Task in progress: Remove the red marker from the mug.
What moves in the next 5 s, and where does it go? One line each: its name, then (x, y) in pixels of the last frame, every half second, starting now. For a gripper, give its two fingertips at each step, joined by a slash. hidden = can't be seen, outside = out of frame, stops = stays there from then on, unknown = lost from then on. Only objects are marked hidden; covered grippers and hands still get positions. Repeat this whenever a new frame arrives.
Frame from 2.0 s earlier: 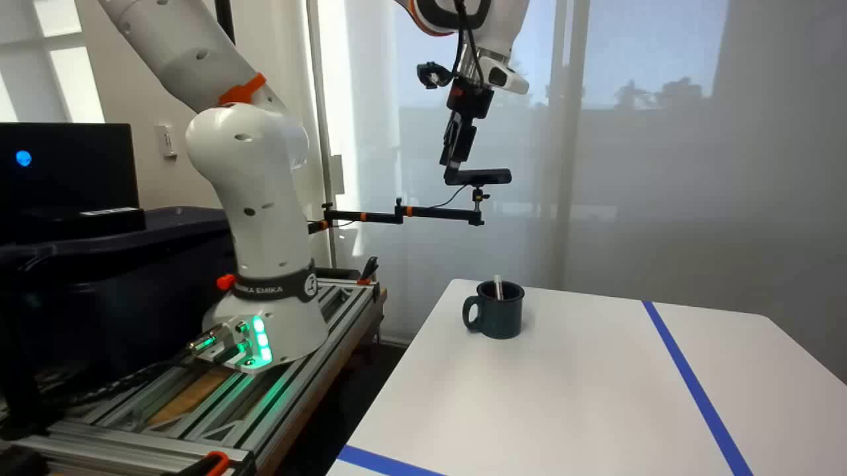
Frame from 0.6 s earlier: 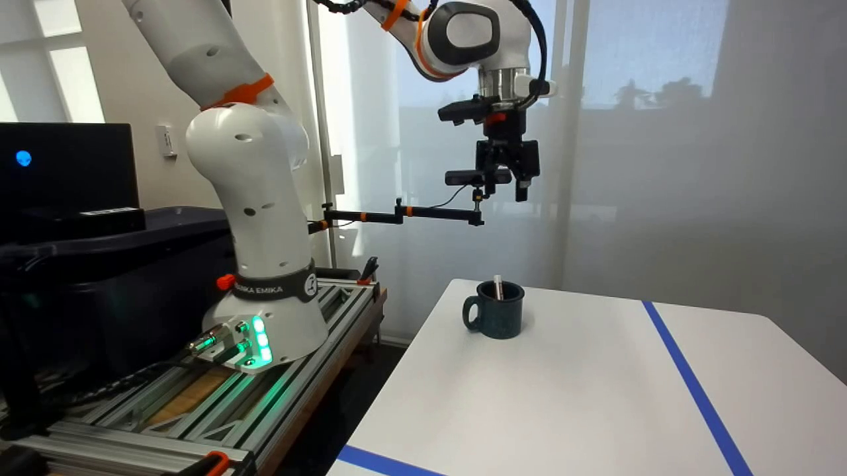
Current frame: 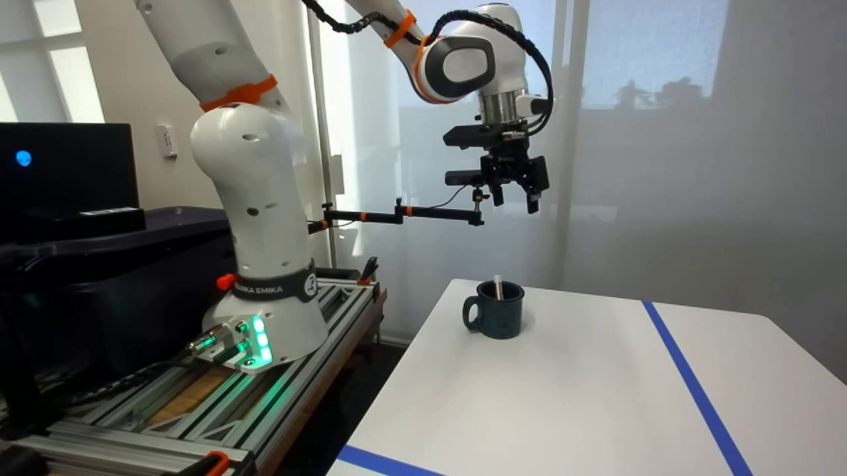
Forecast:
gripper: (533, 212)/(500, 205) (519, 212)/(491, 206) (490, 224)/(466, 218) (491, 229)/(466, 224) (497, 228)/(468, 226) (519, 226)/(483, 230) (521, 255)/(485, 258) (526, 272)/(488, 273) (517, 271)/(480, 272) (507, 275)/(483, 275) (504, 277)/(487, 277)

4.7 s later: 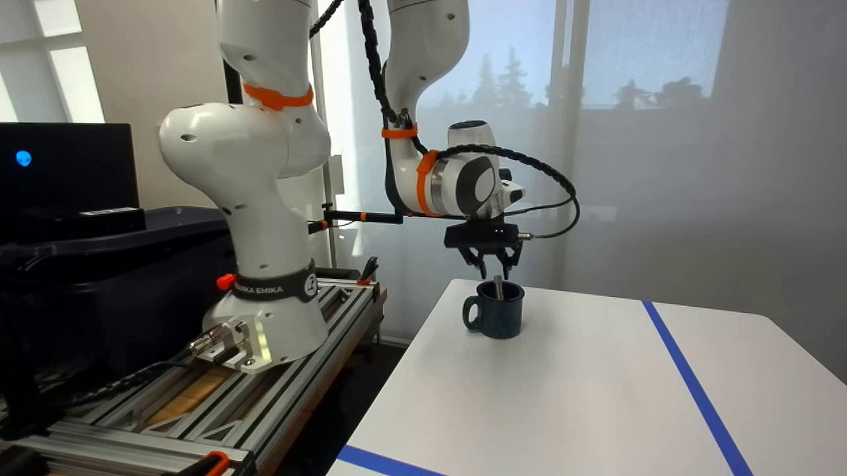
gripper: (506, 276)/(485, 276) (502, 278)/(489, 278) (503, 276)/(487, 276) (502, 276)/(489, 276) (503, 275)/(487, 276) (503, 275)/(488, 276) (506, 274)/(490, 275) (504, 277)/(493, 278) (503, 276)/(495, 277) (501, 269)/(493, 269) (515, 261)/(507, 260)

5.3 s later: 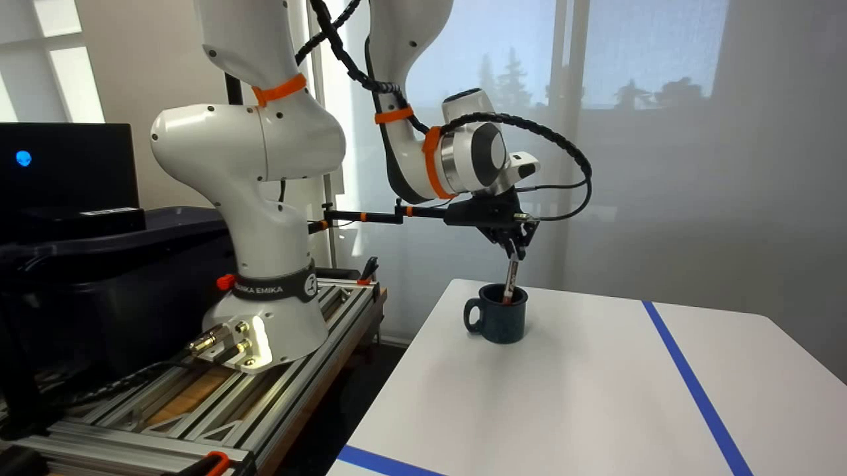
red marker: (510, 283) (517, 276) (512, 281) (490, 291) (485, 303) (483, 314) (482, 325) (537, 321) (551, 320) (522, 354) (529, 377)
gripper: (521, 258)/(512, 257) (529, 249)/(521, 249) (529, 252)/(521, 251) (511, 263)/(503, 260) (485, 286)/(477, 283) (478, 303)/(471, 300) (505, 301)/(497, 300) (558, 294)/(548, 296) (560, 286)/(549, 287) (531, 317)/(520, 317) (538, 355)/(528, 354)

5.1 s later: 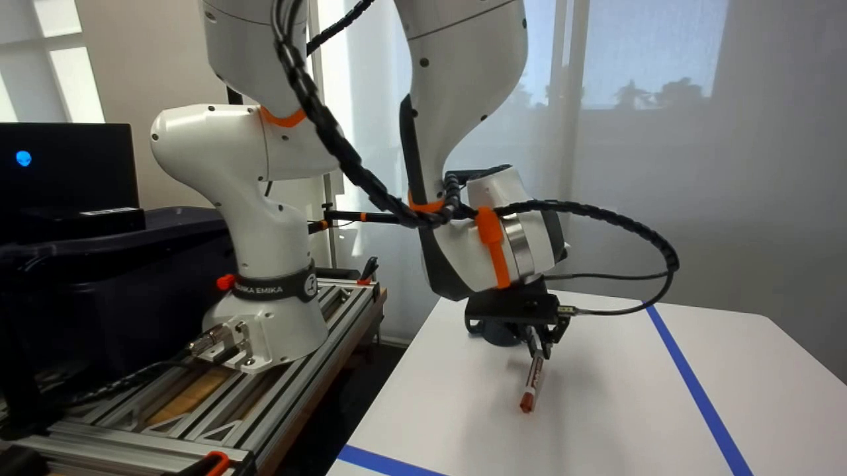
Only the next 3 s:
red marker: (533, 382) (549, 385) (564, 392) (584, 399) (609, 407) (636, 417) (671, 429)
gripper: (546, 355)/(536, 354) (572, 351)/(542, 349) (560, 325)/(516, 317) (538, 326)/(500, 310) (528, 327)/(498, 308) (530, 325)/(508, 307) (529, 325)/(509, 307)

